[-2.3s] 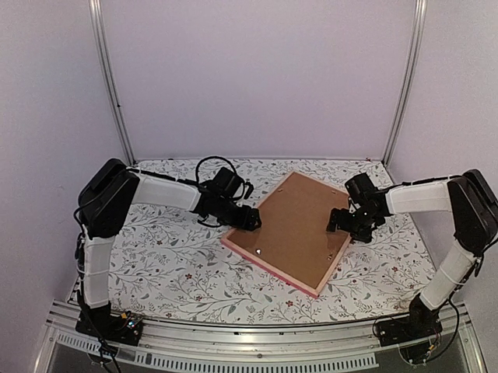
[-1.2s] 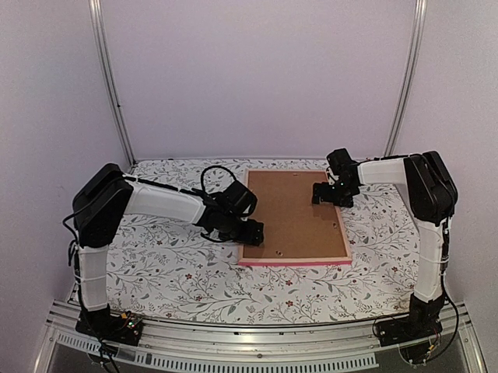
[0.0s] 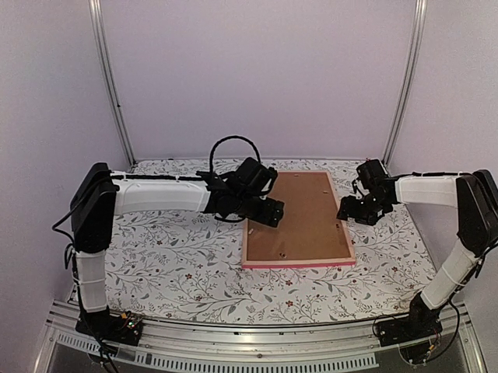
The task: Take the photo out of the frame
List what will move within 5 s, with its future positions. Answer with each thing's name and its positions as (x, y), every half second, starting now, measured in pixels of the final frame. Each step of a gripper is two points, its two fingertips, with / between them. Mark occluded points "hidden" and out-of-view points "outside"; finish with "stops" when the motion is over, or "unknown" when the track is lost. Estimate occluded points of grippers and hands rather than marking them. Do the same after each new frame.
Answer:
pink picture frame: (296, 221) (296, 221) (296, 221) (295, 218) (297, 214) (297, 213) (297, 212) (297, 211) (297, 210) (298, 198) (294, 181)
brown backing board: (296, 218) (296, 218) (296, 218) (295, 215) (297, 212) (297, 210) (297, 209) (297, 209) (297, 207) (297, 196) (292, 181)
robot's left gripper: (257, 208)/(282, 216) (270, 205)/(294, 216) (284, 214)/(307, 231) (305, 243)/(323, 268) (308, 249)/(320, 279) (307, 237)/(313, 266) (310, 235)/(312, 253) (311, 238)/(312, 244) (309, 239)/(309, 245) (312, 220)/(314, 226) (304, 195)/(309, 200)
robot's right gripper: (338, 217)/(357, 221) (344, 229)/(355, 231) (344, 236)/(350, 237) (346, 236)/(350, 236) (347, 228)/(351, 228) (350, 224)/(354, 225) (350, 224)/(354, 224) (350, 221)/(354, 221) (334, 202)/(356, 206) (337, 160)/(360, 167) (340, 147)/(363, 155)

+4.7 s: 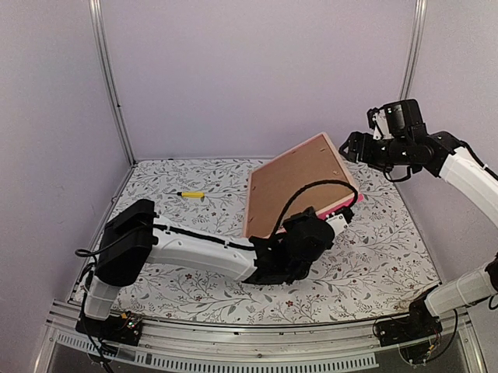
pink picture frame: (298, 189) (289, 175) (266, 171) (253, 168) (259, 176) (258, 190) (261, 204) (260, 219) (268, 226) stops
brown backing board: (296, 188) (288, 176) hidden hidden (257, 179) (252, 193) (253, 204) (251, 215) (248, 217) stops
landscape photo: hidden hidden hidden hidden (261, 172) (261, 185) (262, 196) (263, 207) stops
white mat border: hidden hidden hidden hidden (261, 172) (262, 185) (263, 196) (264, 207) stops
robot's left gripper: (309, 208)/(313, 214) (295, 185)/(302, 190) (272, 164)/(281, 167) (248, 156)/(256, 155) (243, 179)/(249, 175) (231, 206)/(234, 200) (231, 226)/(232, 219) (230, 253)/(232, 245) (228, 278)/(238, 248) (192, 265)/(218, 245) (202, 201)/(230, 197)
robot's right gripper: (340, 151)/(364, 159) (338, 150)/(362, 159) (334, 159)/(359, 170) (314, 192)/(333, 205) (306, 203)/(320, 221) (302, 210)/(316, 229) (310, 216)/(324, 234) (315, 216)/(330, 232) (315, 218)/(333, 231) (317, 217)/(338, 228) (322, 218)/(344, 226)

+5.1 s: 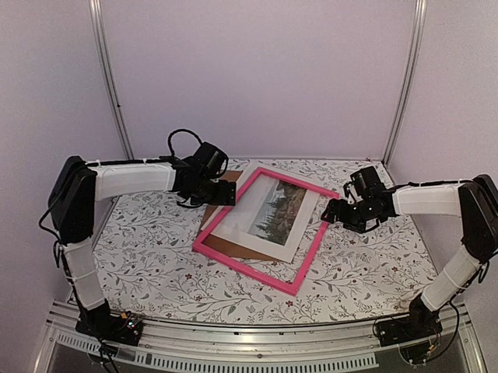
pink picture frame: (268, 227) (268, 227) (268, 227) (269, 226) (273, 223) (289, 223) (315, 222) (335, 225) (354, 227) (359, 226) (362, 222)
robot's left gripper: (207, 199)/(233, 199) (224, 196)/(240, 200) (222, 204)/(234, 208) (226, 205)/(231, 207) (228, 206)/(233, 207) (241, 207)/(246, 209) (266, 212)/(272, 212) (292, 226)/(298, 225) (303, 226)/(309, 226) (306, 225)/(312, 224) (308, 224)/(313, 223)
robot's right gripper: (322, 217)/(344, 225) (318, 219)/(338, 225) (317, 218)/(337, 224) (318, 216)/(338, 222) (321, 204)/(342, 210) (329, 188)/(351, 195) (338, 177)/(361, 185) (345, 174)/(369, 181) (346, 175)/(371, 181) (346, 175)/(371, 181) (344, 178)/(368, 184)

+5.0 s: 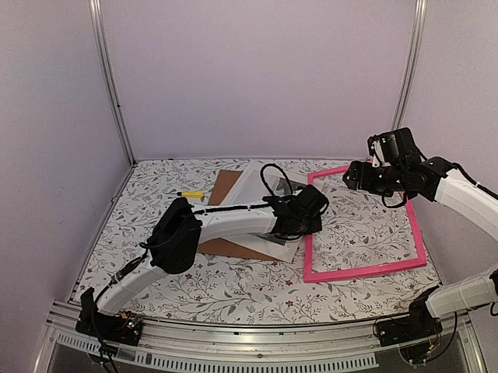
pink picture frame: (362, 222) (362, 223) (360, 228) (359, 233) (362, 235) (366, 240) stops
robot's left gripper: (308, 224)/(313, 223) (308, 223)/(314, 222) (309, 222)/(317, 220) (310, 221)/(318, 219) (314, 224)/(321, 222) (319, 227)/(326, 226) (322, 225)/(331, 222) (317, 222)/(332, 219) (283, 200)/(302, 197) (226, 199)/(244, 194) (217, 197)/(234, 192)
robot's right gripper: (344, 178)/(368, 184) (342, 180)/(366, 185) (342, 180)/(366, 185) (341, 180)/(365, 186) (341, 180)/(365, 186) (341, 180)/(365, 186) (341, 181)/(365, 186) (340, 182)/(364, 187) (330, 180)/(354, 187) (312, 196)/(333, 206) (295, 211)/(316, 221)

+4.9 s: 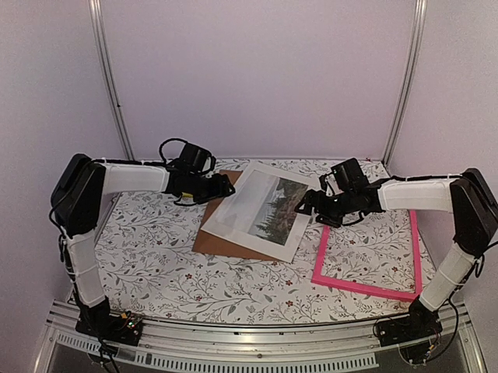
robot's left gripper: (216, 196)/(234, 191) (215, 204)/(233, 200) (213, 210)/(231, 205) (211, 214)/(229, 208) (210, 221)/(228, 216) (210, 233)/(229, 227) (209, 238)/(228, 233) stops
robot's right gripper: (296, 209)/(317, 219) (294, 218)/(315, 228) (292, 222)/(313, 231) (290, 220)/(311, 229) (288, 217)/(309, 227) (288, 218)/(309, 226) (287, 216)/(308, 225) (286, 216)/(307, 225) (286, 207)/(304, 219) (286, 209)/(303, 221) (290, 214)/(301, 222)

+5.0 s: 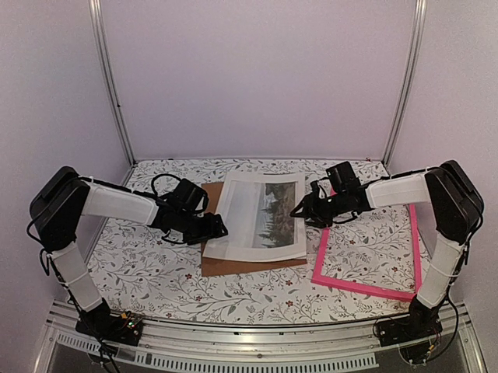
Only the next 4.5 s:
white mat border: (259, 217) (259, 217) (261, 216) (269, 214) (290, 215) (306, 217) (315, 220) (322, 222) stops
robot's left gripper: (208, 239)/(227, 234) (208, 239)/(227, 234) (202, 236)/(224, 232) (213, 220)/(234, 215) (219, 232)/(239, 227) (217, 236)/(237, 230) stops
robot's right gripper: (291, 215)/(300, 222) (298, 219)/(298, 219) (301, 217)/(301, 217) (307, 209)/(307, 209) (331, 216)/(331, 217) (349, 219)/(349, 219) (358, 225)/(358, 225) (365, 227)/(366, 227) (368, 225)/(374, 227) (365, 223)/(384, 228)

